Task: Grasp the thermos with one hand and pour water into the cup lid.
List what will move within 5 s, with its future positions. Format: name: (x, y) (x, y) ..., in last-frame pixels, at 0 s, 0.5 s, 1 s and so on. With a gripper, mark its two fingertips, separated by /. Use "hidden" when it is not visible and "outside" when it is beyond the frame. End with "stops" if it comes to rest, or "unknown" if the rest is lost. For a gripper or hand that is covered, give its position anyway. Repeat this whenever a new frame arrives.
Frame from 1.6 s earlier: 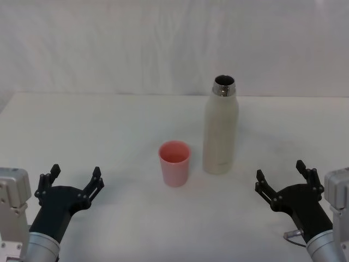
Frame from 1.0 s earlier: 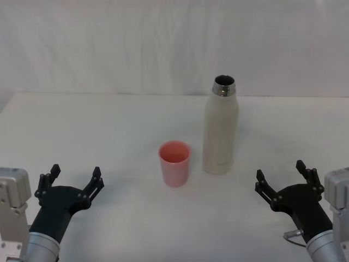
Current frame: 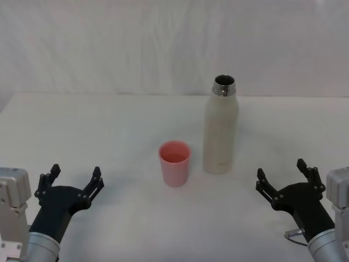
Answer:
robot's right gripper: (262, 171)/(300, 164) (257, 167)/(294, 158) (238, 161)/(271, 149) (225, 156)/(256, 144) (219, 147)/(249, 135) (214, 143)/(243, 132) (210, 140)/(239, 129) (209, 136)/(238, 125) (208, 132)/(238, 122) (208, 130)/(238, 120) (208, 128)/(237, 118)

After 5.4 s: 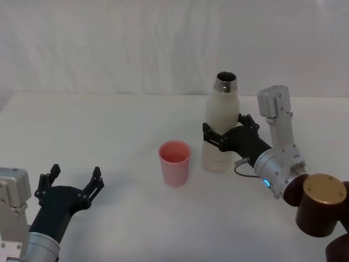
cream thermos bottle: (221, 125) (220, 125) (218, 124) (218, 124) (218, 124) (219, 124) (226, 123) (233, 123) (235, 128) (233, 130) (231, 133)
robot's right gripper: (206, 127)/(235, 117) (203, 126)/(232, 116) (202, 125)/(231, 115) (201, 125)/(229, 115) (201, 125)/(229, 115) (202, 125)/(229, 115) (210, 122)/(238, 112) (216, 126)/(244, 109) (217, 135)/(243, 112) (217, 142)/(238, 115) (218, 145)/(236, 116)

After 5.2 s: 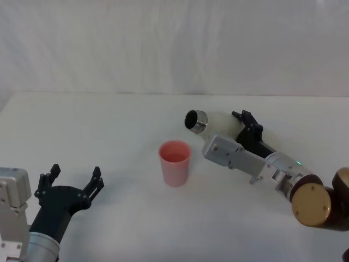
cream thermos bottle: (230, 134) (232, 135) (234, 135) (232, 133) (230, 131) (230, 129) (231, 126) (232, 124) (232, 122) stops
robot's right gripper: (217, 146)/(234, 117) (219, 148)/(233, 118) (220, 148)/(231, 119) (220, 148)/(229, 118) (219, 147)/(226, 117) (220, 146)/(225, 116) (220, 143)/(224, 113) (222, 141)/(225, 111) (223, 140)/(225, 110) stops

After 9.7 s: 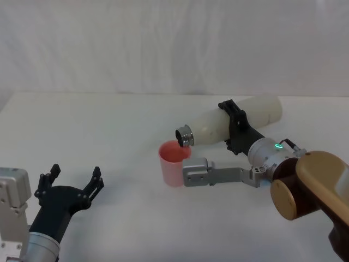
cream thermos bottle: (230, 120) (233, 121) (243, 116) (245, 113) (241, 115) (236, 117) (228, 118) (220, 121) (216, 124) (216, 125) (217, 127)
robot's right gripper: (222, 138)/(221, 108) (222, 137)/(226, 107) (229, 130)/(242, 100) (230, 125)/(252, 97) (223, 122)/(251, 99) (219, 123)/(249, 108) (211, 120)/(240, 109) (202, 121)/(231, 112) (198, 124)/(227, 114) (200, 125)/(228, 116) (200, 126)/(228, 116)

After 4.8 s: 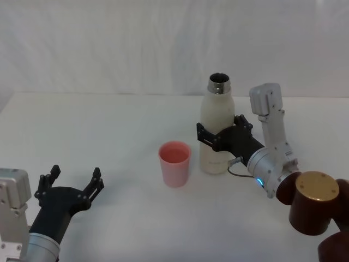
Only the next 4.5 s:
robot's right gripper: (200, 126)/(228, 116) (200, 127)/(229, 118) (201, 128)/(229, 118) (200, 128)/(229, 118) (200, 128)/(229, 118) (202, 128)/(232, 118) (205, 129)/(235, 119) (216, 137)/(247, 126) (211, 152)/(241, 138) (200, 156)/(229, 142)

